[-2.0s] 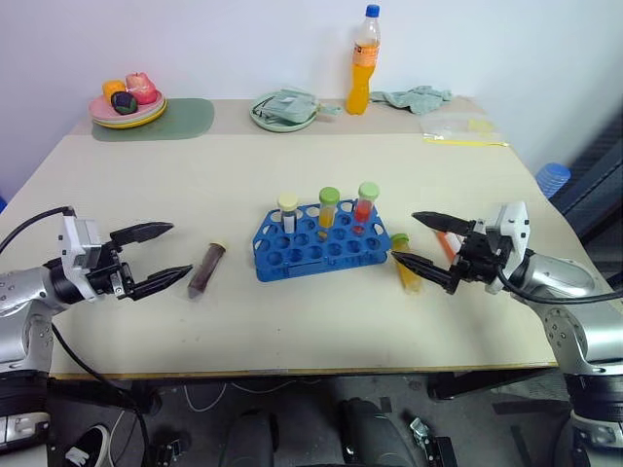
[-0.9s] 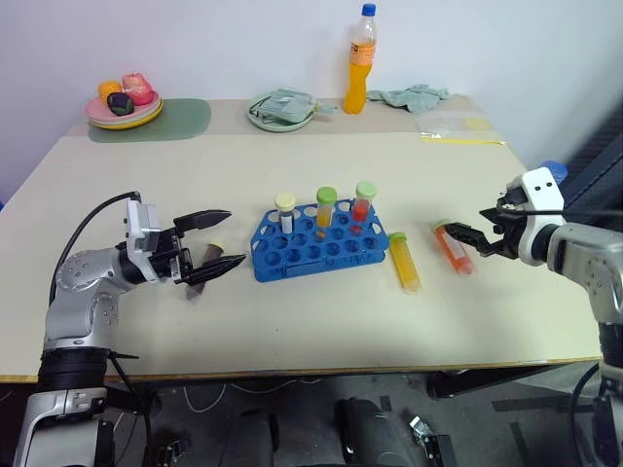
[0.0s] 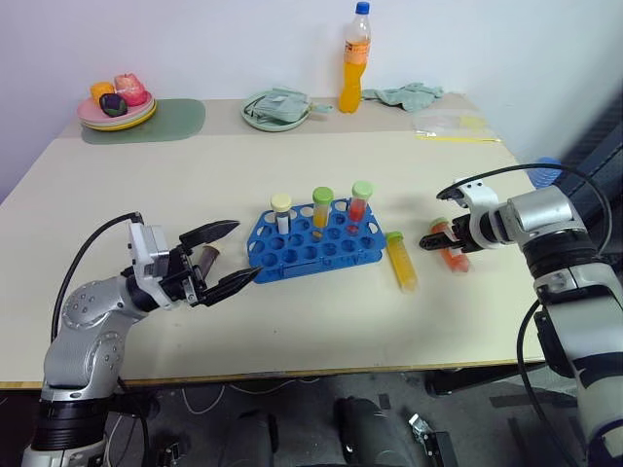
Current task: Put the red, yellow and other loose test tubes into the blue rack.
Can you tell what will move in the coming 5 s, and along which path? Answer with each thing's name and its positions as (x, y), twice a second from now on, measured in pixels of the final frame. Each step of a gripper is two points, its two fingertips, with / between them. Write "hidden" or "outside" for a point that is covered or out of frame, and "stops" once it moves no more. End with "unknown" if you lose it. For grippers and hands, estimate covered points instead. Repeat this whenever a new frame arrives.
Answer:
red test tube with light green cap: (450, 245) (443, 231) (407, 186) (381, 202) (364, 214) (364, 216) (370, 223) (376, 232) stops
left gripper: (239, 222)/(263, 267) (247, 212)/(272, 257) (244, 200)/(266, 243) (240, 203)/(261, 245) (238, 202)/(260, 245) (240, 203)/(260, 245) (239, 205)/(259, 247) (237, 208)/(255, 250) (240, 211)/(258, 253) (252, 206)/(271, 249) (252, 217)/(274, 259)
right gripper: (440, 233)/(420, 243) (436, 222)/(427, 228) (419, 174)/(393, 176) (391, 189)/(368, 192) (373, 201)/(352, 206) (374, 203)/(352, 208) (382, 205)/(358, 211) (407, 208)/(373, 220) (429, 220)/(390, 238) (421, 248)/(387, 261) (415, 249)/(386, 258)

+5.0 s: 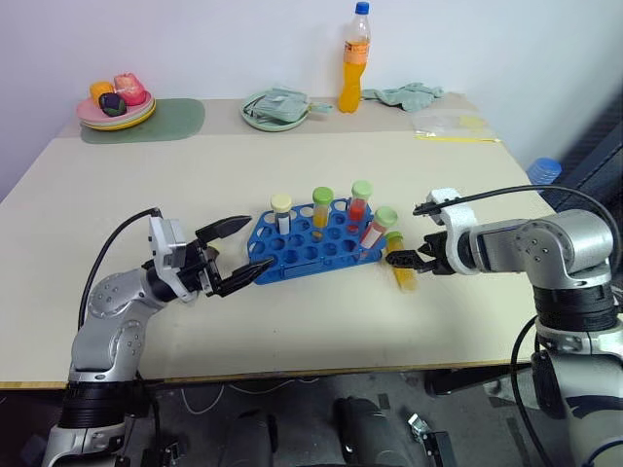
yellow test tube with green cap: (401, 262) (400, 261) (419, 237) (443, 207) (408, 181) (355, 192) (333, 209) (320, 220) (318, 222) (322, 237) (324, 241)
left gripper: (252, 217)/(274, 259) (252, 214)/(275, 257) (251, 218)/(274, 260) (250, 223)/(273, 265) (245, 214)/(267, 255) (240, 204)/(262, 244) (233, 219)/(250, 259) (228, 228)/(244, 269) (228, 227)/(244, 269) (229, 225)/(245, 266) (231, 222)/(248, 263)
right gripper: (415, 249)/(386, 258) (403, 251)/(380, 259) (419, 229)/(402, 236) (441, 201)/(432, 207) (417, 178)/(395, 183) (365, 189)/(342, 194) (343, 205)/(320, 210) (332, 216)/(310, 222) (329, 217)/(308, 224) (334, 215)/(301, 235) (375, 221)/(341, 255)

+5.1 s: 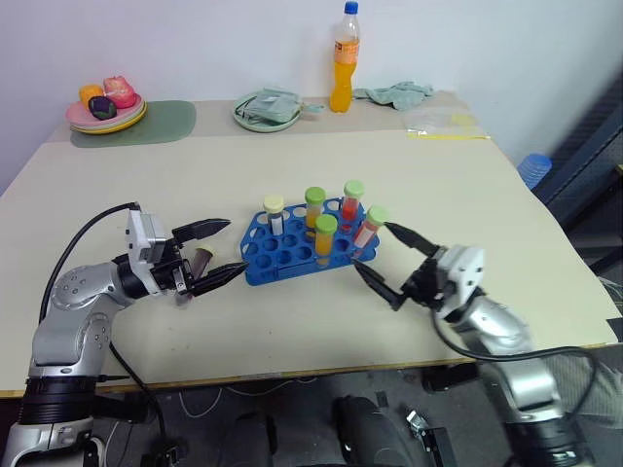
red test tube with light green cap: (368, 231) (368, 231) (373, 231) (376, 232) (376, 232) (376, 232) (379, 232) (381, 232) stops
yellow test tube with green cap: (324, 240) (323, 240) (328, 240) (331, 239) (331, 239) (331, 239) (334, 240) (336, 240) stops
dark brown test tube with cream cap: (194, 275) (193, 275) (198, 272) (200, 270) (199, 269) (206, 263) (242, 252) (279, 242) (300, 236) (298, 239) (297, 242)
left gripper: (232, 221)/(249, 263) (182, 238)/(213, 255) (189, 250)/(198, 258) (201, 250)/(208, 261) (209, 253)/(215, 264) (208, 249)/(215, 258) (242, 239)/(252, 250) (275, 229)/(288, 242) (292, 224)/(309, 239) (289, 228)/(308, 244) (286, 231)/(307, 248)
right gripper: (385, 223)/(351, 260) (400, 212)/(383, 262) (385, 213)/(368, 261) (381, 209)/(363, 257) (382, 202)/(361, 250) (385, 204)/(365, 252) (398, 214)/(379, 261) (411, 223)/(393, 270) (419, 227)/(403, 274) (419, 221)/(401, 269) (418, 216)/(399, 264)

